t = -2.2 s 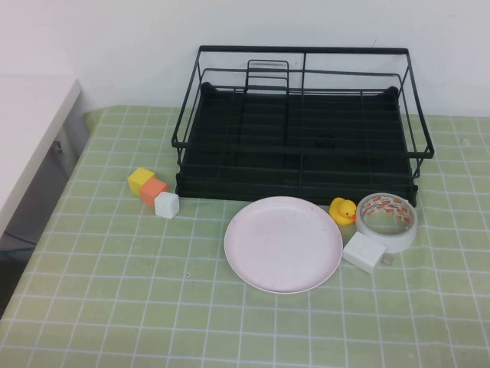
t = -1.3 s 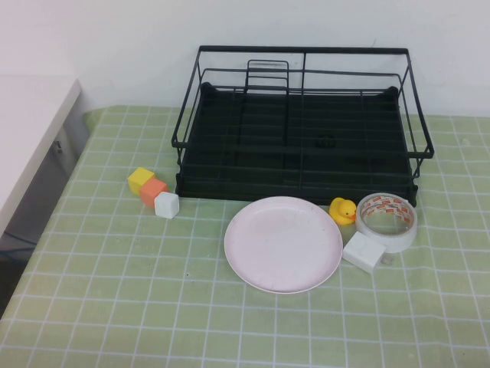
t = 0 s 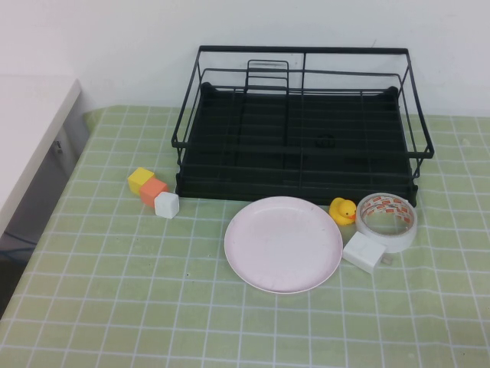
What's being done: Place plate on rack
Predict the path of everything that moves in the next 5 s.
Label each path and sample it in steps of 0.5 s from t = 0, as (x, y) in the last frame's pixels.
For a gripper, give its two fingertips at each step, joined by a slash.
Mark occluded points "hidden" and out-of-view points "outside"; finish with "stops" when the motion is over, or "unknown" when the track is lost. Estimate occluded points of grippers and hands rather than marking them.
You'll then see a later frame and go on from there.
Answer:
pink plate: (283, 245) (283, 245) (283, 245) (283, 245) (283, 245) (283, 245) (288, 253) (310, 227) (342, 216) (347, 203) (340, 171)
white charger block: (364, 252) (364, 252) (364, 252) (364, 252) (364, 252) (364, 252) (368, 255) (376, 260) hidden hidden hidden
robot's left gripper: outside outside (20, 308)/(21, 308) (157, 208)/(157, 208) (213, 229)/(242, 233) (228, 243)/(253, 245) (241, 243)/(244, 243) (254, 231)/(254, 231) (272, 173)/(272, 173) (252, 185)/(252, 185) (255, 155)/(256, 155)
robot's right gripper: outside outside outside outside outside outside outside outside outside (478, 187)/outside (407, 201)/(413, 186)

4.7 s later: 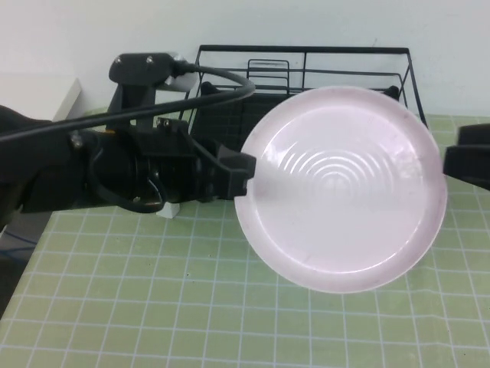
pink plate: (341, 189) (339, 158) (335, 110) (313, 37) (298, 7) (300, 25) (278, 54) (273, 61) (272, 73) (267, 96) (272, 91)
robot's left gripper: (251, 167)/(252, 167) (254, 152)/(254, 152) (226, 148)/(260, 158) (154, 220)/(155, 220) (108, 308)/(108, 308) (111, 342)/(111, 342) (111, 342)/(111, 342) (112, 344)/(112, 344) (112, 345)/(112, 345) (112, 347)/(112, 347) (113, 349)/(113, 349)
robot's right gripper: (446, 158)/(457, 141) (386, 205)/(389, 197) (382, 126)/(386, 121) (356, 37)/(359, 31) (338, 2)/outside (333, 29)/(337, 24) (305, 61)/(309, 56) (305, 66)/(310, 61) (303, 68)/(307, 64) (290, 83)/(302, 72) (305, 74)/(321, 67)

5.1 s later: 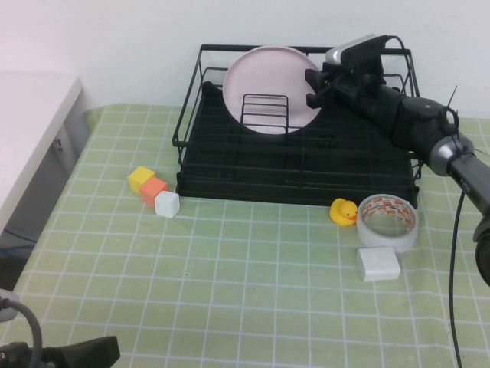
robot's left gripper: (113, 349)/(113, 349) (108, 325)/(108, 325) (107, 323)/(107, 323) (64, 345)/(64, 345) (29, 343)/(29, 343) outside outside stops
robot's right gripper: (306, 73)/(321, 67) (294, 61)/(306, 55) (312, 67)/(320, 63) outside outside outside outside outside outside outside outside

